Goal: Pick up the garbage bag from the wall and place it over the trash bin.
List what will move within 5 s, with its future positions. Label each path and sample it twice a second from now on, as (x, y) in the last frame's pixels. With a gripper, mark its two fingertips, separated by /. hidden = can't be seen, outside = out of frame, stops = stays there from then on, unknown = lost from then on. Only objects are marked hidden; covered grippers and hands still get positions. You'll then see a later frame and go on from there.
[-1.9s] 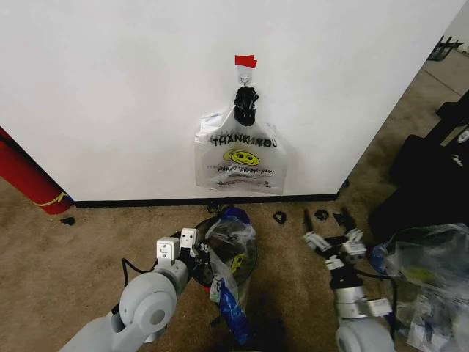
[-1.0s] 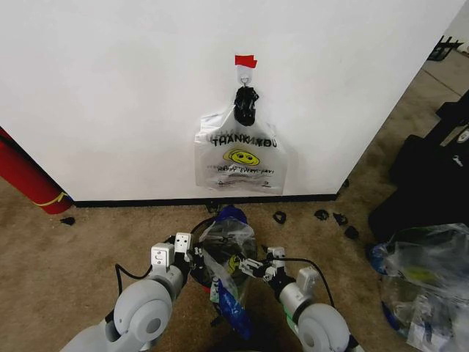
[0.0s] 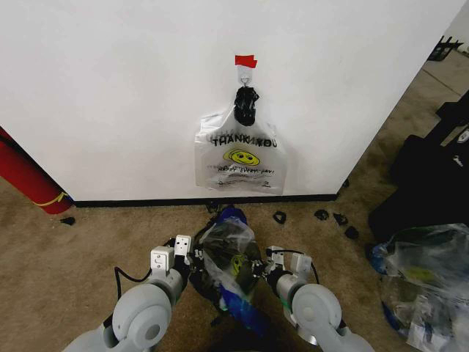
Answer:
clear plastic bag with blue handles: (232, 265) (243, 254) (254, 246) (261, 234) (253, 239) (245, 245) (246, 245) (244, 244) (244, 243) (247, 235) (249, 226)
red trash bin with black rim: (226, 260) (241, 244) (259, 247) (267, 235) (259, 237) (252, 240) (253, 240) (250, 240) (248, 243) (251, 233) (252, 225)
robot's left gripper: (202, 245)/(202, 245) (208, 246)/(209, 246) (197, 237)/(197, 237) (202, 235)/(211, 237) (212, 216)/(236, 225) (206, 214)/(229, 220) (217, 217)/(224, 218) (204, 213)/(204, 213) (204, 209)/(207, 209) (183, 237)/(202, 241) (211, 263)/(239, 268)
robot's right gripper: (252, 260)/(249, 259) (266, 244)/(266, 244) (288, 236)/(288, 236) (296, 225)/(296, 225) (287, 225)/(287, 225) (281, 225)/(281, 225) (285, 224)/(285, 224) (279, 226)/(279, 226) (278, 230)/(278, 230) (280, 227)/(280, 227) (283, 225)/(283, 225)

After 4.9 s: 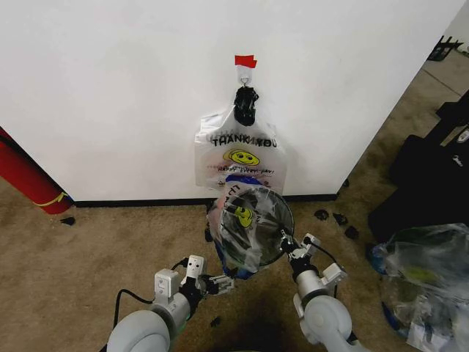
clear plastic bag with blue handles: (248, 226) (251, 226) (250, 226) (247, 228) (247, 223) (248, 220) (247, 222) (245, 224) (244, 224) (241, 226) (239, 228)
red trash bin with black rim: (251, 225) (254, 225) (255, 227) (250, 228) (250, 223) (251, 221) (249, 223) (247, 226) (244, 226) (242, 229) (240, 232)
robot's left gripper: (207, 263)/(235, 268) (210, 259)/(231, 263) (212, 256)/(219, 257) (200, 252)/(200, 252) (190, 249)/(200, 252) (187, 229)/(211, 234) (217, 232)/(224, 233) (235, 219)/(235, 219) (248, 217)/(248, 217) (241, 218)/(241, 218) (236, 212)/(236, 213)
robot's right gripper: (281, 225)/(281, 225) (284, 225)/(283, 225) (283, 226)/(283, 226) (283, 231)/(283, 231) (276, 228)/(276, 228) (280, 225)/(280, 225) (271, 225)/(271, 224) (271, 224)/(271, 224) (269, 224)/(269, 224) (271, 226)/(270, 226) (268, 229)/(268, 229)

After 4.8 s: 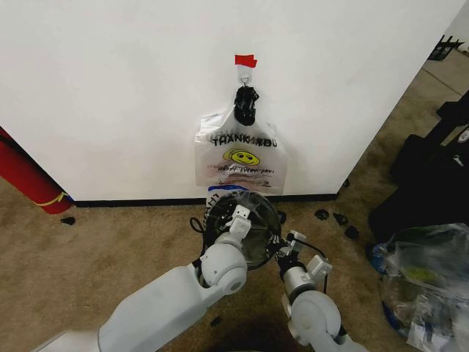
clear plastic bag with blue handles: (240, 227) (238, 229) (236, 230) (234, 226) (234, 226) (231, 228) (227, 230) (226, 231) (234, 229) (243, 232) (247, 241)
red trash bin with black rim: (241, 231) (239, 233) (238, 235) (236, 232) (236, 233) (234, 235) (230, 237) (229, 237) (236, 232) (242, 232) (245, 240)
robot's left gripper: (236, 214)/(237, 214) (232, 211)/(232, 211) (233, 212)/(233, 212) (237, 220)/(237, 220) (223, 229)/(223, 230) (232, 234)/(232, 234) (228, 230)/(228, 230) (224, 219)/(224, 219) (233, 234)/(233, 234) (211, 209)/(217, 212) (203, 198)/(224, 210)
robot's right gripper: (270, 227)/(270, 227) (266, 231)/(266, 231) (263, 232)/(263, 232) (263, 222)/(263, 222) (266, 223)/(266, 223) (267, 225)/(267, 225) (261, 224)/(261, 224) (259, 230)/(259, 230) (263, 226)/(263, 226) (265, 227)/(265, 227) (274, 231)/(274, 231)

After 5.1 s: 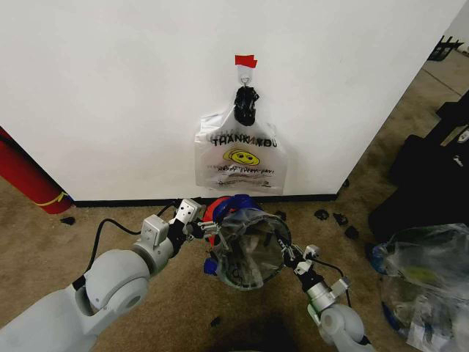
clear plastic bag with blue handles: (248, 243) (248, 248) (249, 249) (254, 237) (258, 226) (260, 220) (256, 223) (254, 227) (257, 232) (260, 237) (260, 235)
red trash bin with black rim: (247, 242) (246, 246) (247, 247) (253, 236) (259, 225) (262, 219) (259, 222) (258, 227) (259, 234) (260, 239) (260, 239)
robot's left gripper: (201, 199)/(224, 213) (190, 200)/(216, 214) (188, 200)/(213, 214) (189, 200)/(216, 214) (188, 228)/(214, 241) (192, 228)/(218, 238) (186, 224)/(210, 235) (188, 227)/(215, 242) (190, 229)/(220, 242) (191, 233)/(221, 246) (191, 236)/(220, 249)
robot's right gripper: (276, 232)/(275, 232) (277, 232)/(277, 233) (278, 236)/(278, 236) (279, 226)/(279, 226) (290, 221)/(290, 221) (288, 234)/(288, 233) (282, 237)/(282, 237) (282, 238)/(282, 238) (288, 245)/(287, 245) (290, 247)/(287, 243) (301, 251)/(287, 236)

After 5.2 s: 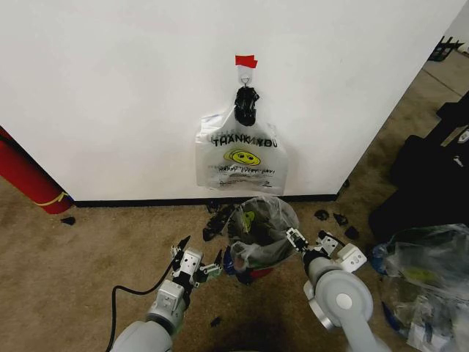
robot's left gripper: (191, 238)/(220, 250) (190, 239)/(220, 251) (189, 241)/(219, 253) (186, 245)/(217, 257) (190, 248)/(221, 258) (158, 188)/(197, 191) (134, 181)/(175, 184) (136, 177)/(175, 183) (135, 177)/(174, 183) (139, 180)/(178, 186) (140, 184)/(179, 190)
robot's right gripper: (306, 249)/(290, 230) (315, 258)/(292, 242) (293, 242)/(275, 236) (299, 243)/(283, 235) (296, 238)/(281, 232) (365, 170)/(327, 179) (411, 192)/(360, 193) (406, 196)/(357, 195) (380, 193)/(335, 197) (374, 196)/(329, 201) (374, 197)/(329, 202)

